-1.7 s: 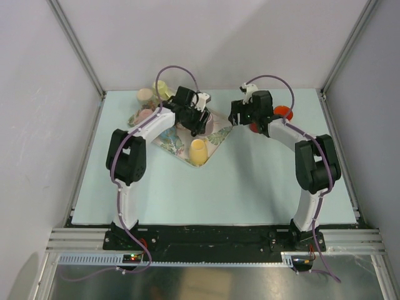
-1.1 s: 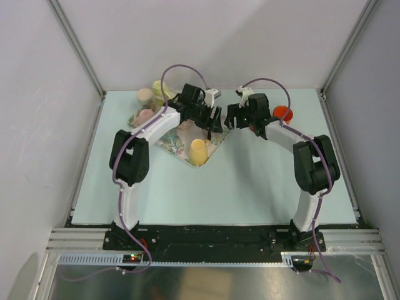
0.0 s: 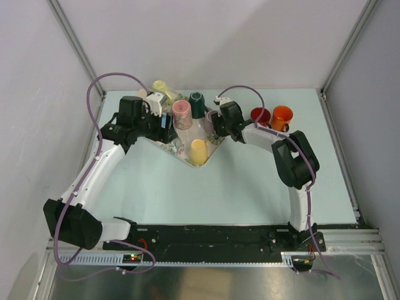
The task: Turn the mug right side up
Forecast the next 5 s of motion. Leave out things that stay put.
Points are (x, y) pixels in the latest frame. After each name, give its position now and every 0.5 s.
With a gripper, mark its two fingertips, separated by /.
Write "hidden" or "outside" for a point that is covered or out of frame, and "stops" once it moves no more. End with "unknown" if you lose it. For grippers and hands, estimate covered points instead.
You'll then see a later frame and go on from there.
mauve mug: (212, 122) (216, 121) (219, 119) (219, 111) (217, 108) (211, 119) (206, 130) (202, 136) (200, 138) (236, 141) (302, 119)
robot's left gripper: (161, 129)/(177, 135) (162, 130)/(177, 135) (163, 130)/(178, 136) (170, 126)/(181, 138) (195, 108)/(201, 127) (208, 102)/(210, 106) (205, 117)/(205, 119) (198, 129)/(199, 130) (196, 132)/(197, 133) (187, 118)/(202, 131) (186, 119)/(202, 131)
robot's right gripper: (215, 131)/(223, 129) (222, 131)/(226, 130) (223, 131)/(224, 131) (227, 119)/(228, 118) (226, 118)/(226, 119) (224, 123)/(224, 123) (230, 115)/(235, 114) (222, 140)/(224, 123) (215, 139)/(215, 136) (249, 147)/(249, 145) (309, 129)/(312, 128)

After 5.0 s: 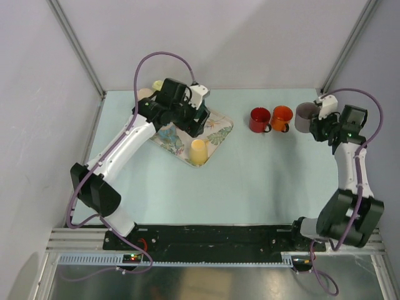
robot's left gripper: (187, 119)/(202, 131) (180, 123)/(194, 137) (177, 124)/(191, 139) (176, 124)/(190, 139) (176, 124)/(190, 139) (176, 124)/(190, 139) (172, 123)/(187, 138) (161, 121)/(178, 132) (157, 130)/(173, 142) (158, 131)/(174, 143) (161, 132)/(177, 143)
robot's right gripper: (311, 129)/(313, 128) (314, 127)/(316, 127) (307, 124)/(310, 124) (305, 128)/(307, 127) (303, 128)/(307, 127) (302, 128)/(310, 126) (295, 108)/(312, 105) (224, 148)/(225, 132) (211, 154)/(205, 138) (216, 160)/(211, 149) (212, 156)/(211, 145)

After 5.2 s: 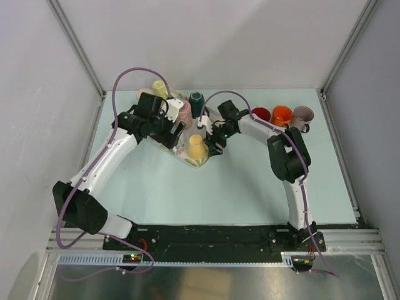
yellow mug: (197, 147) (196, 142) (198, 114) (196, 97) (195, 100) (196, 103) (196, 104) (197, 103) (197, 107) (190, 135) (194, 154)
robot's left gripper: (161, 132)/(177, 143) (161, 130)/(177, 142) (163, 120)/(177, 136) (177, 94)/(188, 116) (190, 89)/(193, 97) (173, 83)/(186, 102) (175, 96)/(184, 114) (187, 96)/(191, 104) (188, 102)/(188, 102) (183, 126)/(183, 126) (187, 148)/(187, 148)
robot's right gripper: (208, 156)/(209, 145) (208, 148)/(208, 147) (206, 127)/(206, 126) (201, 112)/(201, 113) (201, 112)/(200, 113) (203, 114)/(202, 115) (203, 115)/(202, 116) (202, 114)/(202, 115) (204, 113)/(203, 116) (223, 95)/(228, 93) (222, 149)/(219, 130)

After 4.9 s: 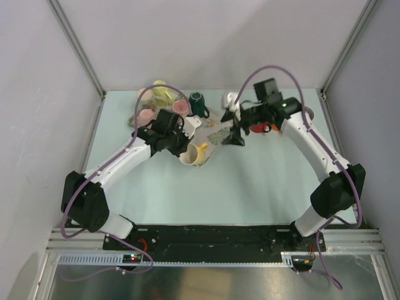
yellow mug: (193, 154) (197, 152) (198, 149) (210, 152) (240, 149) (257, 141) (257, 140) (258, 141) stops
robot's left gripper: (186, 149)/(186, 149) (189, 147)/(189, 147) (193, 143)/(193, 143) (187, 135)/(199, 146) (177, 126)/(192, 137) (177, 124)/(192, 136) (177, 124)/(191, 135) (178, 124)/(192, 135) (179, 124)/(193, 135) (175, 121)/(191, 132) (162, 112)/(181, 123)
robot's right gripper: (222, 143)/(221, 122) (215, 150)/(212, 133) (211, 152)/(208, 142) (213, 153)/(213, 151) (258, 158)/(258, 156) (265, 151)/(267, 150) (263, 147)/(265, 146) (265, 152)/(268, 149) (266, 152)/(270, 149) (269, 143)/(281, 134) (227, 119)/(236, 108)

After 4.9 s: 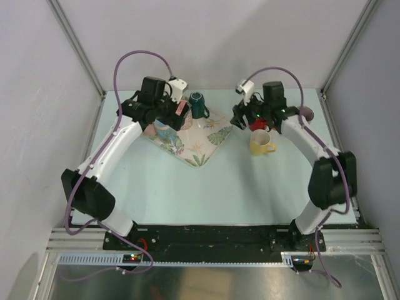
dark green mug: (198, 105) (198, 105) (198, 105) (201, 108) (212, 118) (206, 120) (207, 119) (206, 119) (204, 120) (197, 120) (200, 119)
robot's left gripper: (164, 111)/(183, 122) (150, 130)/(168, 142) (149, 131)/(168, 143) (154, 132)/(172, 144) (156, 133)/(174, 145) (157, 133)/(174, 145) (158, 134)/(175, 146) (160, 134)/(176, 147) (167, 126)/(178, 146) (183, 113)/(189, 129) (191, 115)/(191, 115)
robot's right gripper: (231, 122)/(240, 111) (209, 113)/(217, 105) (202, 114)/(207, 108) (209, 114)/(210, 113) (217, 133)/(221, 130) (217, 136)/(220, 133) (215, 132)/(219, 129) (215, 132)/(217, 130) (209, 133)/(210, 133) (204, 132)/(204, 132) (206, 131)/(206, 133)

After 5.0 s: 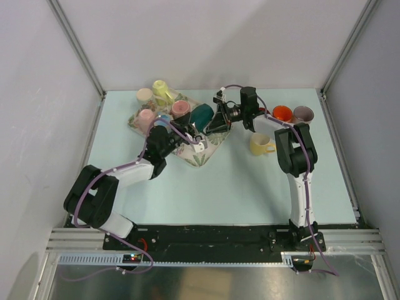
dark green mug: (201, 118) (196, 131) (192, 146) (193, 148) (196, 148) (207, 148) (260, 118) (288, 139) (287, 142) stops
robot's left gripper: (191, 115)/(191, 115) (187, 123)/(187, 123) (183, 147)/(183, 147) (185, 142)/(185, 143) (189, 140)/(190, 140) (180, 131)/(195, 140) (171, 124)/(187, 131) (175, 123)/(191, 130) stops
robot's right gripper: (206, 131)/(206, 132) (207, 121)/(210, 120) (219, 137)/(220, 124) (212, 148)/(209, 136) (208, 142)/(207, 140) (221, 148)/(221, 146) (270, 126)/(272, 124) (293, 150)/(295, 149) (293, 150)/(295, 150) (290, 151)/(292, 150) (288, 154)/(292, 151)

